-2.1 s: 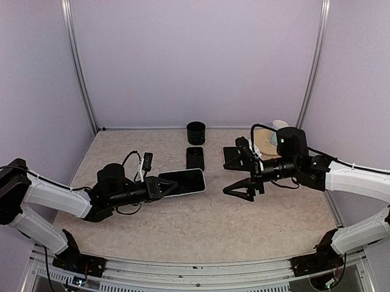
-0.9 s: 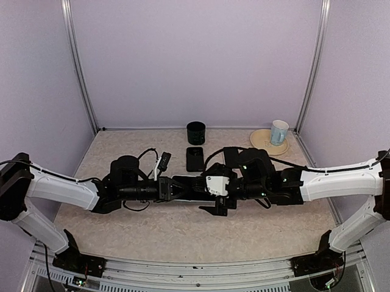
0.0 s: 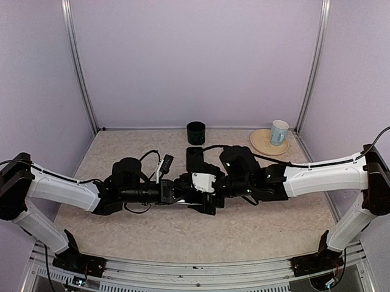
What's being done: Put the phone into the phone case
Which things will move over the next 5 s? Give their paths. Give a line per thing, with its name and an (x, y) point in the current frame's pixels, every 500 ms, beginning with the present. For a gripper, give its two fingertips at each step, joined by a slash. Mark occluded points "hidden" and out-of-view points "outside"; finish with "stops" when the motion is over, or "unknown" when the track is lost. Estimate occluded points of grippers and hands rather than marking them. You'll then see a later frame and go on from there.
phone in light blue case: (194, 191) (194, 192) (194, 187) (194, 181) (194, 176) (193, 173) (191, 173) (190, 174) (189, 175) (184, 177) (183, 176)
robot's left gripper: (190, 193)/(191, 193) (190, 194)/(191, 194) (187, 190)/(192, 189) (173, 177)/(179, 176) (172, 174)/(179, 173) (175, 172)/(182, 170) (176, 171)/(181, 169) (177, 168)/(180, 167) (178, 168)/(179, 168) (171, 168)/(172, 167) (169, 164)/(170, 164)
robot's right gripper: (189, 207)/(191, 177) (189, 207)/(191, 184) (189, 204)/(192, 182) (185, 189)/(195, 170) (186, 178)/(202, 164) (182, 178)/(199, 165) (181, 178)/(198, 164) (179, 180)/(196, 167) (178, 181)/(196, 167) (184, 178)/(203, 160) (210, 196)/(216, 178)

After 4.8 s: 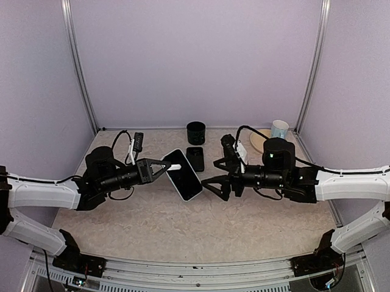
phone in light blue case: (182, 175) (185, 179) (185, 184) (185, 185) (187, 178) (190, 170) (192, 164) (192, 165) (191, 166) (186, 165) (180, 162)
robot's left gripper: (168, 164)/(169, 164) (171, 165)/(172, 165) (172, 170)/(173, 170) (172, 171)/(173, 171) (168, 163)/(170, 164) (177, 175)/(182, 177) (186, 172)/(189, 173) (190, 174)/(190, 174) (188, 174)/(189, 174) (185, 171)/(185, 171) (184, 171)/(185, 171)
robot's right gripper: (202, 183)/(214, 164) (209, 207)/(209, 191) (199, 204)/(198, 199) (197, 203)/(197, 202) (202, 190)/(202, 190) (200, 183)/(200, 183) (201, 184)/(200, 184) (201, 186)/(201, 186) (202, 190)/(200, 187) (200, 192)/(200, 191) (203, 190)/(203, 189)

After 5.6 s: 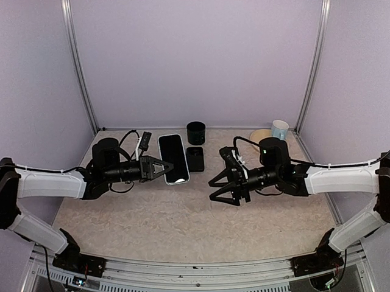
phone in light blue case: (174, 159) (164, 154) (158, 152) (155, 151) (152, 152) (152, 153) (153, 155) (152, 155) stops
robot's left gripper: (171, 166)/(172, 166) (159, 152)/(160, 151) (156, 159)/(158, 158) (149, 160)/(151, 159) (149, 157)/(150, 155) (150, 159)/(151, 158) (150, 159)/(151, 157) (146, 158)/(148, 155) (144, 156)/(147, 153) (141, 158)/(144, 155) (135, 159)/(140, 156)
robot's right gripper: (211, 197)/(210, 184) (218, 191)/(221, 174) (222, 194)/(227, 178) (223, 195)/(227, 179) (222, 198)/(226, 179) (222, 199)/(227, 180) stops

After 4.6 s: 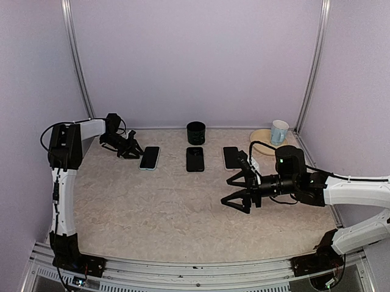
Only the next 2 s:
robot's left gripper: (139, 157)/(143, 154) (132, 155)/(138, 150) (128, 142)/(144, 137) (105, 142)/(124, 140) (92, 154)/(111, 154)
robot's right gripper: (222, 201)/(228, 182) (224, 195)/(233, 177) (244, 170)/(264, 157) (268, 160)/(292, 153) (273, 166)/(296, 157)

